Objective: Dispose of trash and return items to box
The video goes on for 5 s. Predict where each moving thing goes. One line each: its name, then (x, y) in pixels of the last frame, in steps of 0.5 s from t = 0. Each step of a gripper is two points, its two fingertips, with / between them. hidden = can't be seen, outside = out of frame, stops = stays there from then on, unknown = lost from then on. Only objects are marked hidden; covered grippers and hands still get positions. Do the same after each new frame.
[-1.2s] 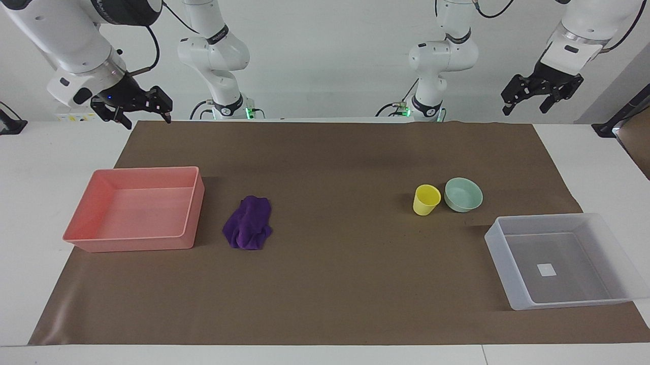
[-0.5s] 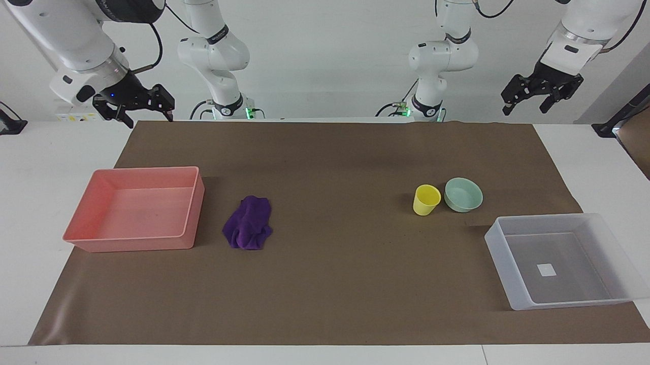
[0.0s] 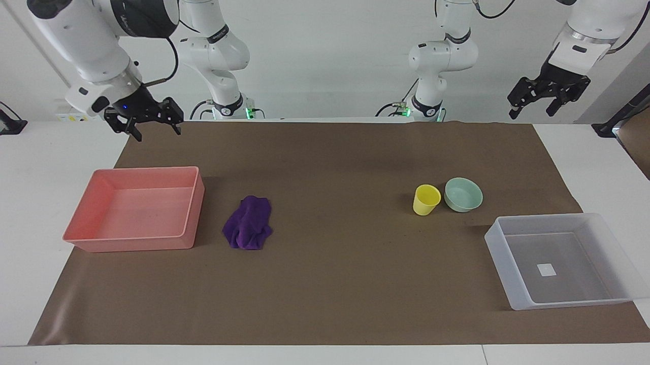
purple cloth: (248, 223) (248, 223) (248, 223) (248, 224) (240, 218) (224, 206) (187, 185) (145, 187) (152, 199) (159, 208) (162, 212)
pale green bowl: (463, 195) (463, 195) (463, 195) (462, 195) (474, 192) (498, 190) (546, 239) (542, 268) stops
robot's left gripper: (516, 117)/(550, 114) (497, 160)/(525, 154) (470, 196)/(494, 189) (465, 195)/(477, 190) (476, 188)/(477, 188) (508, 184)/(508, 183) (558, 240)/(558, 240) (550, 260)/(551, 259) (549, 261)/(561, 248) (469, 202)/(497, 192) (436, 197)/(461, 189)
robot's right gripper: (142, 139)/(178, 133) (184, 191)/(216, 187) (228, 217)/(258, 213) (243, 230)/(262, 228) (244, 229)/(250, 228) (221, 212)/(226, 212) (172, 189)/(178, 189) (141, 194)/(147, 194) (151, 206)/(159, 205) (137, 206)/(163, 203) (151, 202)/(182, 197)

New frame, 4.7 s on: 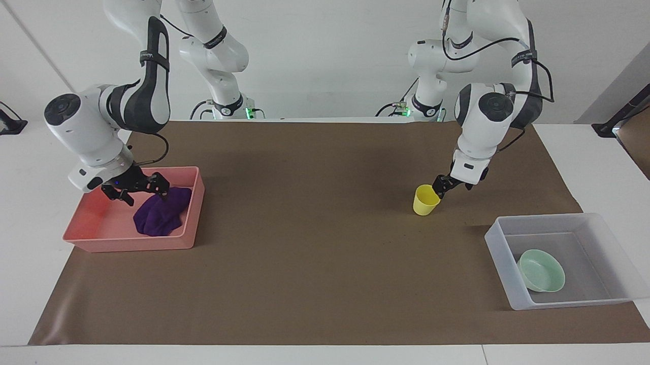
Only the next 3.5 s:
yellow cup: (427, 200) (427, 200) (428, 202) (443, 211) (546, 233) (555, 256) (545, 260) (541, 261)
robot's left gripper: (442, 198)/(467, 189) (430, 196)/(455, 190) (435, 200)/(442, 197) (451, 208)/(452, 207) (549, 223)/(549, 222) (564, 249)/(564, 248) (548, 258)/(554, 250) (532, 199)/(553, 184)
robot's right gripper: (133, 203)/(164, 199) (173, 199)/(204, 196) (171, 176)/(205, 172) (156, 140)/(193, 138) (141, 133)/(177, 131) (140, 130)/(176, 127) (146, 132)/(181, 129) (147, 133)/(183, 130)

